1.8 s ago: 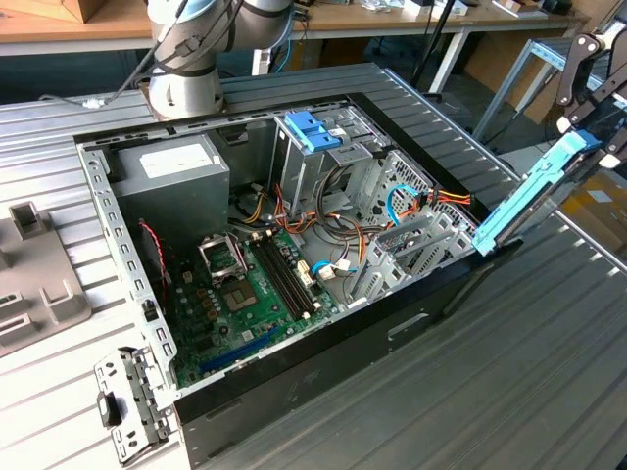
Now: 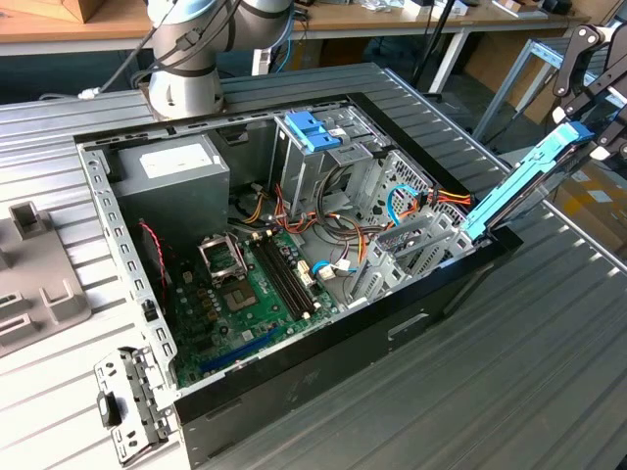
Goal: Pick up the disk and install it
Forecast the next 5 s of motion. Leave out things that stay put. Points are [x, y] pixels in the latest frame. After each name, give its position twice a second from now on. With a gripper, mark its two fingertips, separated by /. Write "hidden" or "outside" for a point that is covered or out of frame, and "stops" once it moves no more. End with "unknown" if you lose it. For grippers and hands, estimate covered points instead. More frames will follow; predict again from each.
hard disk in blue caddy: [528, 182] [527, 182] [526, 183] [525, 183] [523, 183] [520, 184] [517, 184] [514, 185] [511, 186] [508, 187] [505, 188]
gripper: [550, 140]/[569, 159] [550, 139]/[569, 159] [549, 140]/[569, 159] [547, 141]/[566, 160] [545, 142]/[564, 161] [542, 143]/[561, 163] [538, 145]/[557, 165] [535, 145]/[555, 165] [532, 147]/[552, 167] [530, 148]/[549, 168] [527, 149]/[546, 170]

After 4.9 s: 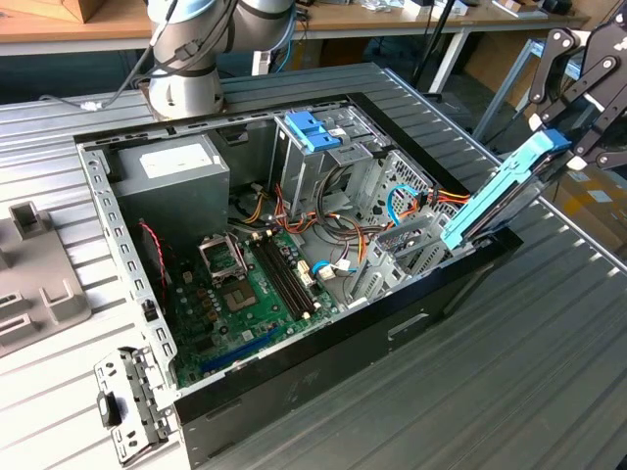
hard disk in blue caddy: [506, 188] [502, 189] [498, 191] [495, 192] [491, 193] [487, 194] [484, 196] [479, 196] [474, 195] [469, 192] [464, 190]
gripper: [527, 149]/[547, 170] [524, 151]/[543, 171] [521, 152]/[541, 173] [518, 153]/[537, 174] [514, 155]/[534, 176] [511, 156]/[531, 177] [507, 158]/[527, 180] [502, 159]/[522, 181] [495, 158]/[515, 179] [490, 156]/[509, 177] [482, 152]/[501, 173]

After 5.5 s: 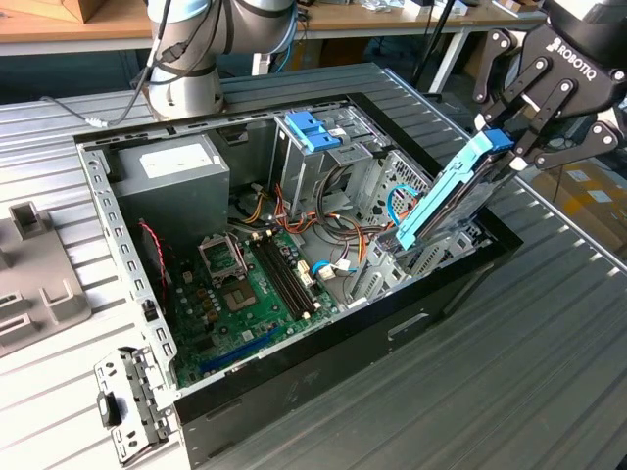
hard disk in blue caddy: [458, 187] [456, 187] [454, 187] [452, 188] [451, 189] [450, 190] [448, 190] [448, 191] [446, 189] stops
gripper: [477, 151]/[495, 172] [473, 151]/[492, 172] [471, 152]/[490, 172] [470, 152]/[488, 173] [468, 153]/[486, 174] [467, 154]/[485, 175] [466, 155]/[484, 176] [465, 156]/[483, 176] [463, 157]/[481, 178] [464, 157]/[482, 177] [458, 151]/[476, 170]

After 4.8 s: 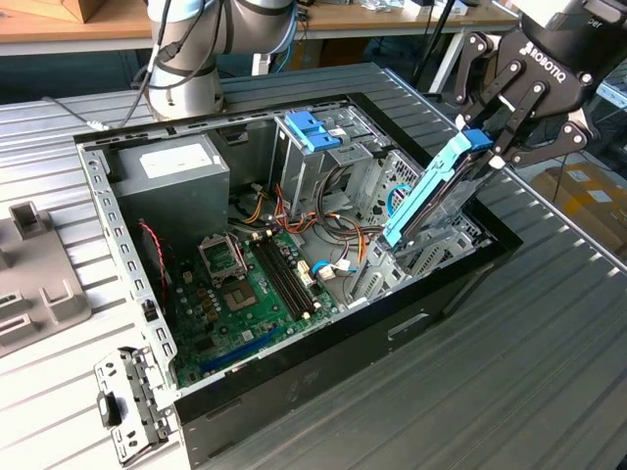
hard disk in blue caddy: [444, 185] [443, 186] [442, 188] [441, 191] [439, 193] [438, 195] stops
gripper: [461, 152]/[478, 172] [458, 152]/[475, 172] [457, 154]/[474, 173] [456, 157]/[473, 177] [453, 161]/[470, 181] [452, 164]/[468, 183] [451, 165]/[467, 184] [450, 166]/[467, 185] stops

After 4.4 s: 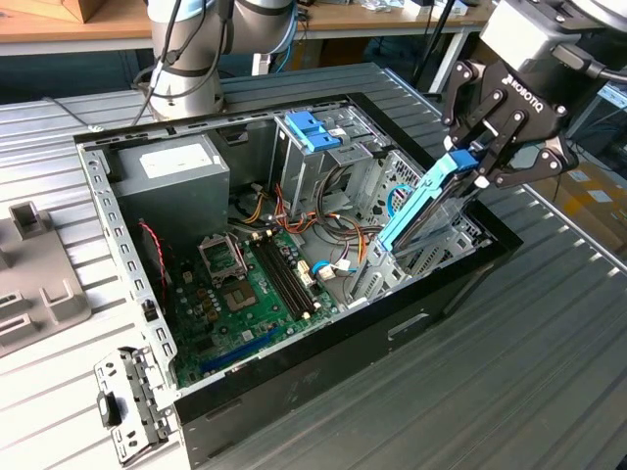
hard disk in blue caddy: [436, 198] [436, 198] [435, 199] [435, 199] [435, 200] [434, 200] [434, 201] [433, 202] [426, 212] [414, 230] [402, 248]

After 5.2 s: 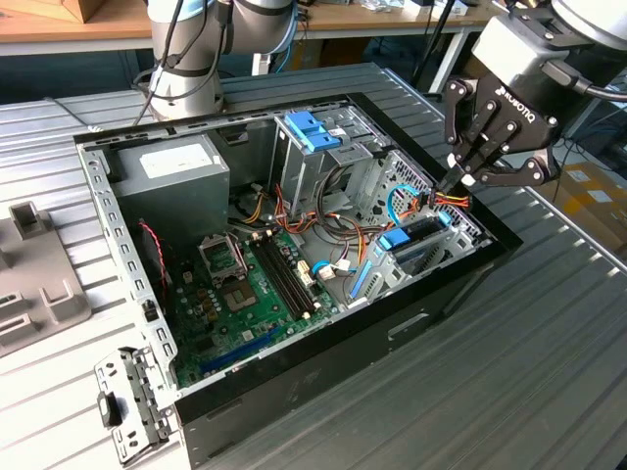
gripper: [452, 184]/[453, 186] [452, 185]/[453, 185] [452, 185]/[452, 186] [453, 187]/[453, 187] [454, 189]/[454, 189] [459, 189]/[459, 190] [462, 190]/[462, 190] [464, 191]/[464, 192] [465, 193]/[466, 194] stops

